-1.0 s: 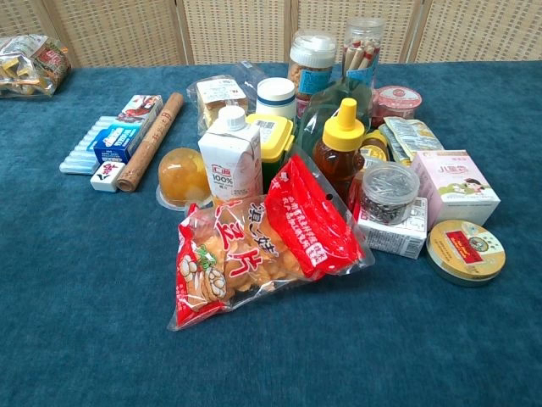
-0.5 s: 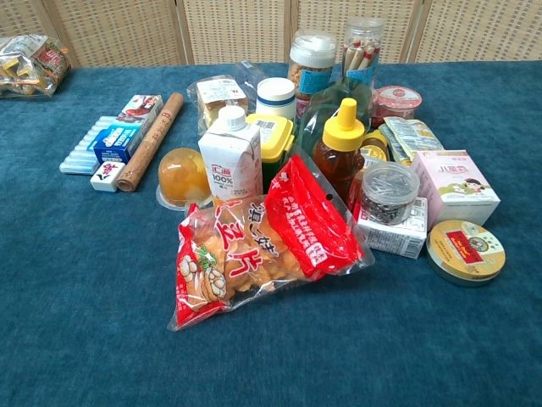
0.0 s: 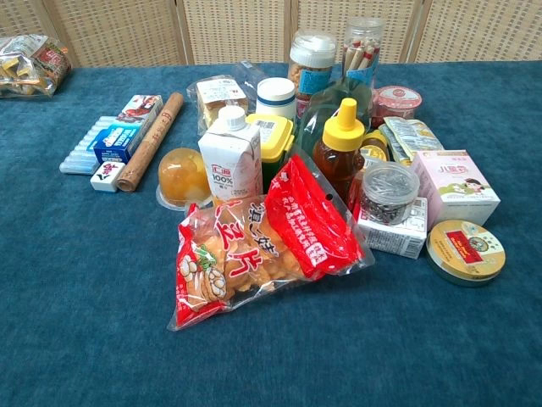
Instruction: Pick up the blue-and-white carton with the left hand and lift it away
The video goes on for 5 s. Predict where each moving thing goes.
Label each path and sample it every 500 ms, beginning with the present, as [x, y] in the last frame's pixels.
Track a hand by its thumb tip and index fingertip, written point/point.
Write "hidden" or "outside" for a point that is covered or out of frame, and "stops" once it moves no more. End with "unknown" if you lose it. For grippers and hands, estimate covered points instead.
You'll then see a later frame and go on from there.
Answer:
blue-and-white carton: [129, 130] [129, 130] [129, 130] [129, 130] [138, 128] [158, 119] [151, 123] [150, 123] [150, 123] [149, 124] [146, 127]
brown wooden tube: [151, 142] [151, 142] [151, 142] [151, 142] [164, 142] [189, 137] stops
orange jelly cup: [185, 178] [185, 178] [185, 178] [185, 178] [185, 178] [202, 177] [207, 176] stops
wrapped cake with white label: [220, 103] [220, 103] [220, 103] [220, 103] [220, 103] [232, 101] stops
small transparent container: [252, 81] [252, 81] [252, 81] [252, 81] [252, 81] [270, 78] [275, 77] stops
left robot hand: outside outside [75, 138]/[97, 69] [88, 148]/[106, 82] [110, 149]/[127, 87] [147, 129]/[166, 82] [136, 132]/[155, 73] [126, 133]/[153, 78] [131, 139]/[164, 86] [133, 142]/[166, 100] [135, 142]/[163, 114]

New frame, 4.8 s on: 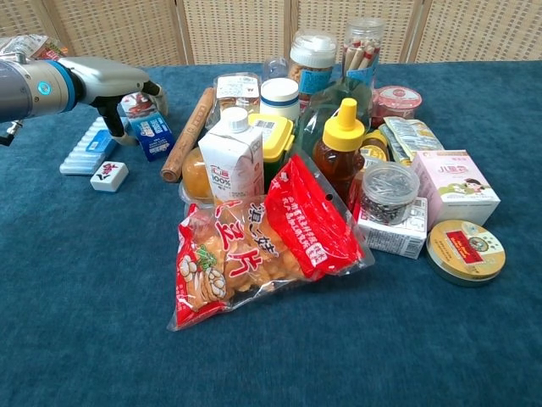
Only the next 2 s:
blue-and-white carton: [147, 125] [144, 128] [136, 98] [86, 20] hidden
left robot hand: [135, 142]/[165, 113] [134, 142]/[160, 115] [131, 109]/[146, 77] [80, 27]/[95, 0] outside

